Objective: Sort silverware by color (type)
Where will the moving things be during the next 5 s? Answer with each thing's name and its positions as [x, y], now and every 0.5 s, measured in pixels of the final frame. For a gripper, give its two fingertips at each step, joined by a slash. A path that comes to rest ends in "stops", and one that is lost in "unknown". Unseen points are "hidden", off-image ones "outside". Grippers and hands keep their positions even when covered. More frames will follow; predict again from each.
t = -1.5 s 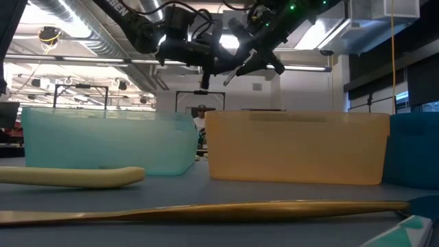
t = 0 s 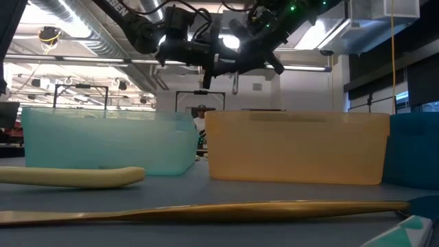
utensil with teal and white handle: [237, 73] [245, 64] [252, 55] [265, 55] [291, 94] [288, 123] hidden hidden hidden hidden hidden
robot's left gripper: [242, 66]/[244, 60] [233, 65]/[233, 57] [227, 83]/[228, 75] [229, 88]/[229, 82] [216, 100]/[217, 94] [213, 102]/[214, 96] stops
robot's right gripper: [232, 73]/[233, 73] [242, 64]/[242, 64] [247, 53]/[248, 54] [255, 59]/[255, 59] [282, 102]/[282, 102] [293, 142]/[294, 142] [298, 160]/[299, 160] [296, 159]/[299, 160] [294, 159]/[301, 160] [289, 158]/[299, 158] [290, 157]/[299, 157]

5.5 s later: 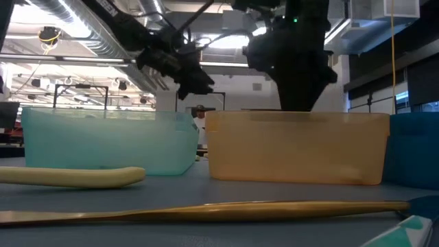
robot's left gripper: [213, 90]/[214, 84] [181, 81]/[184, 76] [147, 91]/[147, 90] [125, 100]/[120, 99] [106, 126]/[97, 126] [101, 138]/[91, 140] [100, 144]/[90, 146] [103, 149]/[93, 151] [99, 157]/[88, 159] [92, 158]/[87, 159] [89, 159]/[89, 159]
robot's right gripper: [289, 125]/[296, 126] [269, 105]/[274, 106] [244, 105]/[248, 106] [244, 105]/[247, 106] [242, 104]/[245, 105] [237, 103]/[241, 103] [236, 102]/[240, 103] [232, 101]/[236, 102] stops

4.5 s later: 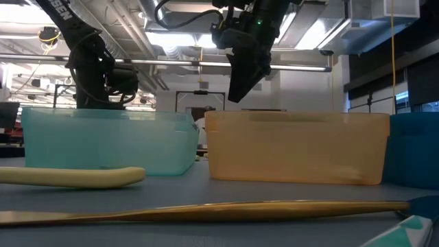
robot's left gripper: [92, 158]/[87, 159] [89, 159]/[89, 159] [93, 155]/[93, 155] [105, 147]/[105, 147] [110, 147]/[110, 147] [105, 146]/[105, 146] [100, 146]/[99, 147] [93, 153]/[91, 154] [97, 155]/[95, 156] [95, 156]/[95, 156] [93, 152]/[93, 152]

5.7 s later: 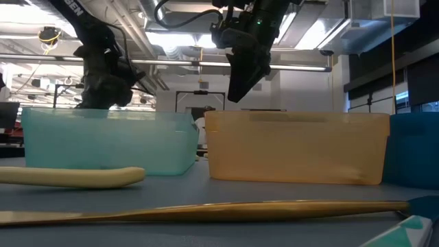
gold metal utensil: hidden hidden [128, 101] [122, 100] [113, 104] [119, 107] [123, 104] hidden hidden hidden hidden
robot's left gripper: [101, 131]/[101, 130] [123, 116]/[123, 115] [126, 101]/[126, 100] [122, 101]/[122, 100] [119, 107]/[120, 106] [122, 110]/[123, 109] [123, 105]/[124, 105] [119, 128]/[120, 128] [111, 153]/[114, 153] stops
robot's right gripper: [231, 100]/[235, 102] [231, 100]/[235, 102] [230, 100]/[234, 102] [230, 100]/[234, 101] [218, 94]/[221, 95] [211, 90]/[214, 91] [210, 89]/[213, 90] [206, 87]/[209, 88] stops

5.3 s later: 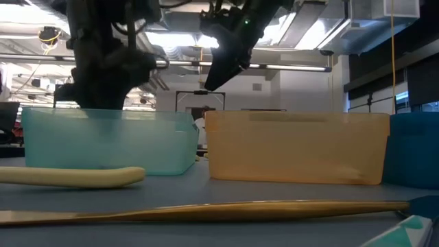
robot's left gripper: [109, 138]/[114, 137] [119, 116]/[122, 114] [123, 103]/[125, 100] [140, 84]/[142, 81] [145, 84]/[147, 81] [147, 84]/[149, 81] [147, 84]/[149, 81] [149, 86]/[151, 84] [149, 88]/[152, 87] [157, 85]/[159, 84] [159, 86]/[161, 84]
robot's right gripper: [208, 89]/[211, 90] [220, 102]/[222, 103] [235, 114]/[236, 114] [240, 131]/[240, 131] [229, 132]/[229, 132] [234, 160]/[234, 159] [235, 162]/[235, 160] [236, 162]/[236, 161] [236, 162]/[236, 161] [234, 155]/[234, 155] [231, 146]/[231, 146]

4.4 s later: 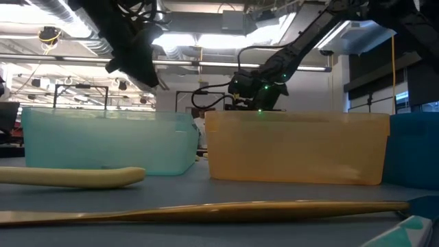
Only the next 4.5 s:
utensil with cream handle: hidden hidden [221, 131] [208, 118] [195, 104] [189, 96] [185, 88] [183, 84] stops
robot's left gripper: [154, 87]/[157, 85] [158, 86]/[160, 84] [159, 87]/[160, 85] [159, 87]/[160, 85] [159, 85]/[161, 83] [159, 86]/[161, 83] [159, 85]/[162, 78] [159, 85]/[162, 78] [160, 86]/[162, 80] [166, 81]/[168, 76]
robot's right gripper: [235, 158]/[235, 158] [233, 148]/[233, 148] [219, 133]/[219, 133] [209, 121]/[208, 120] [193, 105]/[193, 104] [186, 97]/[185, 95] [185, 93]/[184, 92] [181, 83]/[180, 82] stops

